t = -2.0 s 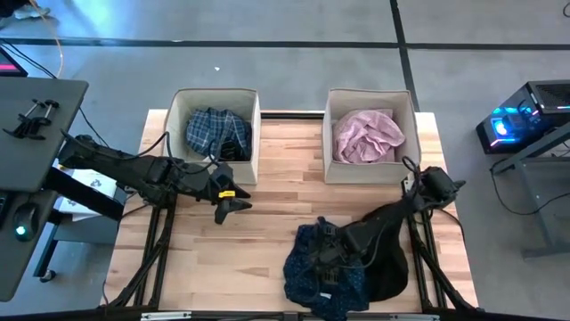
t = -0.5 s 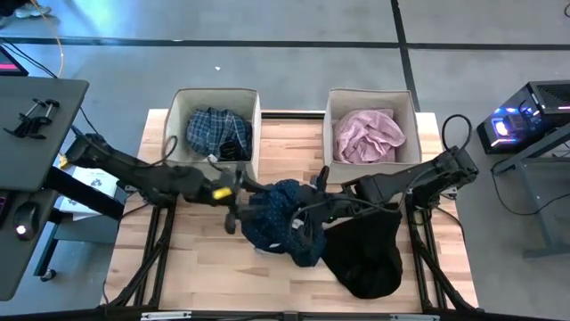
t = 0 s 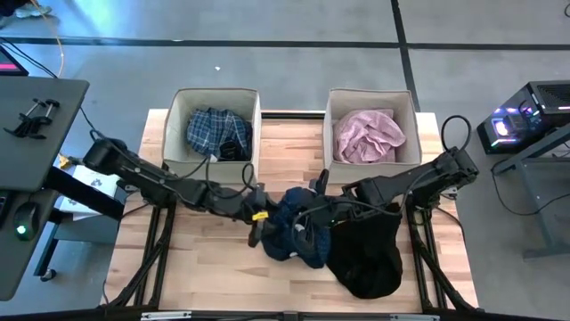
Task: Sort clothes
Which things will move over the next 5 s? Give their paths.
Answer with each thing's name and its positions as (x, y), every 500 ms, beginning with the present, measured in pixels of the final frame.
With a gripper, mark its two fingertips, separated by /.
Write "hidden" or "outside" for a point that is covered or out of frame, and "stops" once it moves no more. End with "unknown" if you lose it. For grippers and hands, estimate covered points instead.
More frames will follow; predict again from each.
navy dotted garment: (296, 228) (298, 230) (292, 217) (279, 195) (242, 133) (207, 89) (187, 86) (196, 105) (211, 121) (214, 126) (217, 131)
robot's left gripper: (286, 212)/(286, 228) (290, 221)/(290, 227) (283, 221)/(283, 223) (263, 196)/(263, 198) (227, 131)/(228, 135) (172, 61)/(175, 64) (154, 65)/(157, 68) (168, 75)/(170, 76) (194, 100)/(196, 102) (209, 131)/(211, 132) (212, 145)/(214, 146)
robot's right gripper: (287, 214)/(287, 213) (284, 215)/(284, 215) (298, 216)/(303, 207) (307, 183)/(314, 174) (303, 182)/(310, 174) (302, 183)/(309, 175) (302, 183)/(309, 175) (300, 183)/(307, 175) (301, 199)/(308, 190) (309, 214)/(315, 205) (309, 214)/(315, 205)

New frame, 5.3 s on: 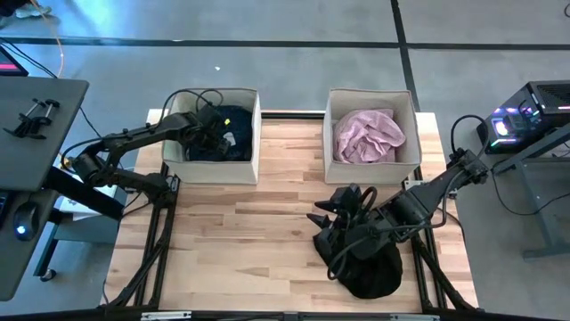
black garment: (363, 251) (363, 251) (363, 251) (363, 251) (363, 251) (363, 251) (363, 251) (363, 251) (362, 251) (362, 251) (340, 241)
robot's left gripper: (212, 147)/(215, 148) (209, 145)/(218, 149) (210, 146)/(222, 150) (208, 132)/(220, 137) (194, 117)/(207, 123) (207, 123)/(218, 129) (231, 129)/(237, 140) (260, 152)/(262, 167) (274, 161)/(276, 177) (274, 164)/(275, 180) (274, 166)/(275, 182)
robot's right gripper: (309, 214)/(315, 205) (309, 213)/(315, 204) (307, 208)/(314, 199) (308, 208)/(314, 199) (313, 207)/(319, 197) (333, 239)/(337, 229) (367, 242)/(376, 233) (371, 264)/(388, 253) (367, 262)/(382, 258) (373, 255)/(377, 254) (351, 247)/(351, 247)

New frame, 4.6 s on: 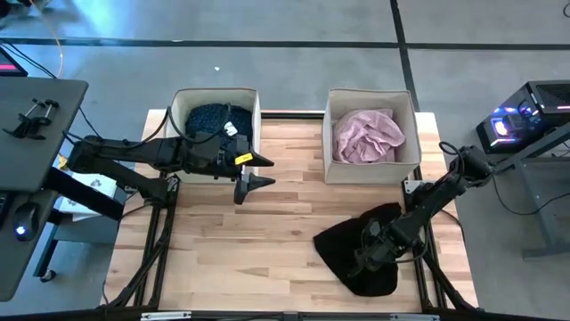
black garment: (362, 251) (335, 238) (308, 226) (287, 217) (285, 217) (268, 223) (244, 177) (212, 100) (215, 117) (217, 135) (216, 136)
robot's left gripper: (274, 165)/(275, 181) (274, 167)/(275, 183) (286, 192)/(280, 212) (306, 196)/(303, 216) (309, 201)/(307, 214) (291, 210)/(291, 212) (257, 157)/(258, 160) (210, 79)/(213, 81) (224, 127)/(226, 129) (225, 145)/(229, 147) (212, 128)/(221, 133)
robot's right gripper: (374, 255)/(376, 254) (343, 243)/(343, 243) (306, 216)/(306, 216) (296, 199)/(296, 199) (293, 195)/(294, 193) (310, 218)/(316, 210) (326, 196)/(335, 189) (325, 188)/(334, 181) stops

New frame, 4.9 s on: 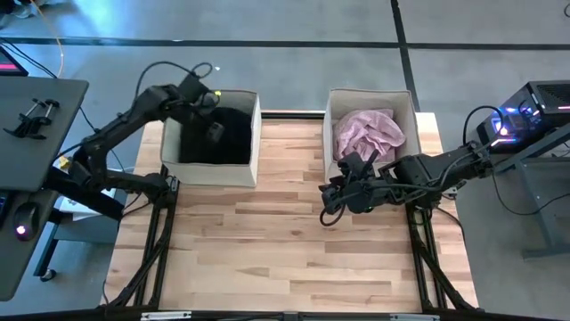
robot's left gripper: (212, 134)/(220, 139) (225, 123)/(234, 127) (217, 131)/(227, 135) (208, 116)/(216, 121) (189, 128)/(192, 134) (190, 132)/(192, 137) (194, 126)/(196, 131) (193, 125)/(195, 129) (193, 125)/(194, 129) (194, 127)/(195, 131) (190, 125)/(190, 132)
robot's right gripper: (321, 187)/(330, 181) (321, 187)/(330, 180) (321, 187)/(330, 180) (354, 190)/(359, 179) (404, 191)/(403, 188) (380, 216)/(380, 216) (389, 186)/(389, 186) (383, 200)/(383, 200) (368, 213)/(368, 213) (362, 198)/(362, 198) (359, 179)/(359, 179)

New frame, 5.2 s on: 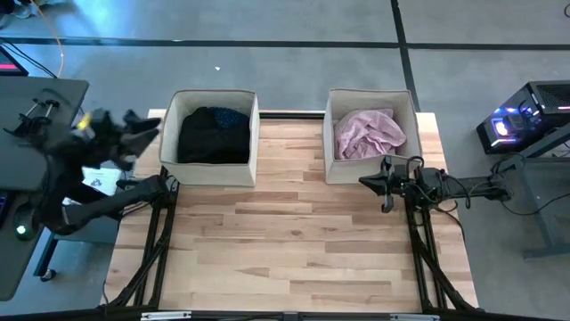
robot's left gripper: (167, 119)/(165, 129) (166, 142)/(166, 142) (204, 148)/(204, 148) (225, 174)/(225, 174) (231, 189)/(231, 189) (220, 187)/(220, 187) (215, 229)/(215, 229) (229, 211)/(229, 211) (233, 195)/(233, 195) (227, 181)/(227, 181) (217, 179)/(217, 179)

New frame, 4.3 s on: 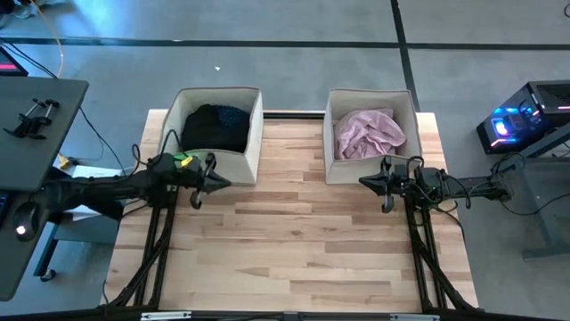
robot's left gripper: (232, 184)/(232, 184) (219, 176)/(219, 176) (219, 185)/(219, 185) (223, 191)/(223, 191) stops
robot's right gripper: (359, 179)/(359, 179) (359, 179)/(359, 179) (359, 179)/(359, 179) (359, 179)/(359, 179) (359, 179)/(359, 179) (359, 179)/(359, 179) (359, 193)/(359, 193) stops

